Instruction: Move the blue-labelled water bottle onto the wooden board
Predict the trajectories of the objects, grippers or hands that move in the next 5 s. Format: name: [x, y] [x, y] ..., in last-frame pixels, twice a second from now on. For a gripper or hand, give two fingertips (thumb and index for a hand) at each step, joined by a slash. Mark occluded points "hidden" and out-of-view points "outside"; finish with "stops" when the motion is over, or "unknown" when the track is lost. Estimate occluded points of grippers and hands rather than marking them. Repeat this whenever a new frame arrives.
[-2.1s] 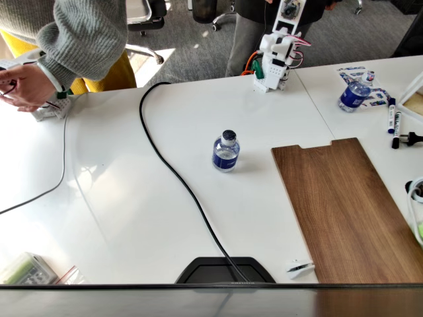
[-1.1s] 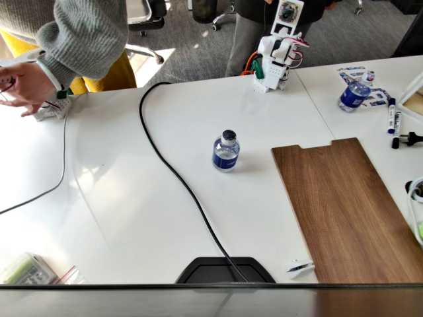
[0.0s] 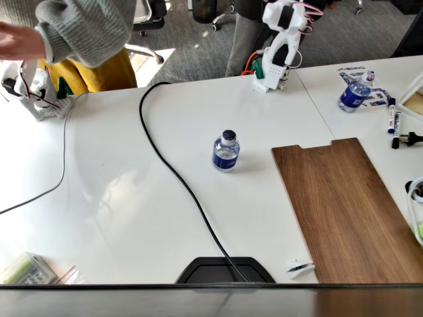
white robot gripper: [272, 28]/[291, 32] [261, 43]/[285, 52] [246, 76]/[272, 88] [237, 97]/[266, 109] [234, 107]/[264, 117] [229, 114]/[259, 126] [227, 113]/[256, 127] [218, 110]/[247, 123] [215, 115]/[244, 128] [212, 125]/[241, 137] [214, 135]/[243, 147]

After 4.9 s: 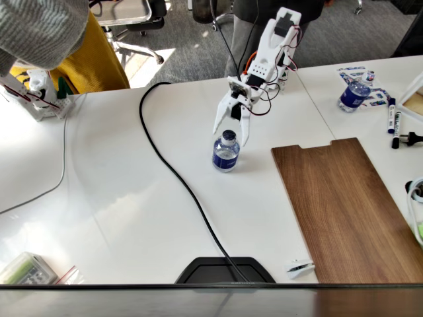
blue-labelled water bottle: [226, 152] [226, 152] [226, 152] [225, 152] [221, 152] [221, 151] [237, 144] [253, 137] [288, 134] [334, 135] [358, 140]
white robot gripper: [213, 134]/[243, 146] [215, 141]/[244, 153] [212, 143]/[235, 156] [213, 146]/[229, 155] [211, 147]/[225, 155] [211, 146]/[225, 154] [229, 135]/[246, 142] [248, 124]/[267, 131] [289, 119]/[308, 124] [346, 119]/[363, 120] [374, 127]/[390, 125]
operator's hand, right in image: outside outside outside outside outside outside outside outside outside [0, 69]/[5, 97] [0, 69]/[17, 101]

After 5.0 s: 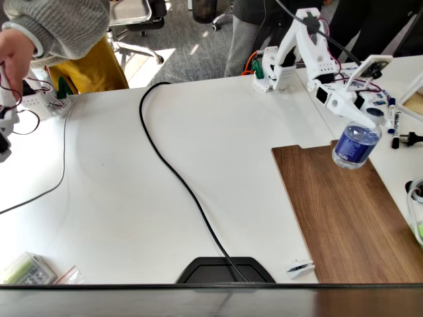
blue-labelled water bottle: [358, 140] [349, 153] [336, 161] [332, 164] [329, 165] stops
white robot gripper: [374, 127]/[390, 125] [364, 143]/[379, 140] [348, 158]/[364, 156] [345, 163]/[359, 161] [343, 163]/[357, 161] [340, 164]/[358, 161] [337, 164]/[362, 158] [344, 152]/[368, 146] [334, 123]/[346, 125] [313, 97]/[318, 96] [303, 90]/[307, 90]
operator's hand, right in image: [0, 69]/[17, 101] [0, 78]/[18, 109] [0, 81]/[21, 111] [0, 87]/[24, 115] [0, 91]/[25, 118] [0, 90]/[22, 118] [0, 89]/[20, 118] [0, 78]/[9, 102] [0, 74]/[7, 89] [0, 41]/[15, 86] [4, 45]/[27, 86]
operator's hand, left in image: outside outside [1, 186]/[5, 201] [8, 190]/[8, 206] [13, 195]/[3, 213] [14, 195]/[1, 211] [17, 193]/[0, 208] outside outside outside outside

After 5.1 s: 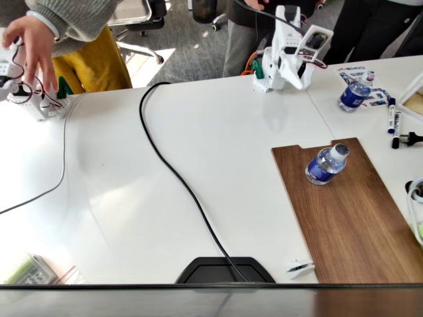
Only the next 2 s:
white robot gripper: [301, 89]/[305, 89] [296, 81]/[301, 81] [299, 68]/[304, 69] [298, 62]/[303, 64] [295, 60]/[299, 61]
operator's hand, right in image: [5, 46]/[29, 86] [16, 51]/[44, 87] [21, 54]/[45, 88] [44, 51]/[63, 80] [122, 40]/[137, 59]
bystander's hand: [268, 1]/[262, 9] [267, 8]/[261, 18] [264, 14]/[258, 25] [259, 22]/[253, 34] [257, 24]/[251, 37]

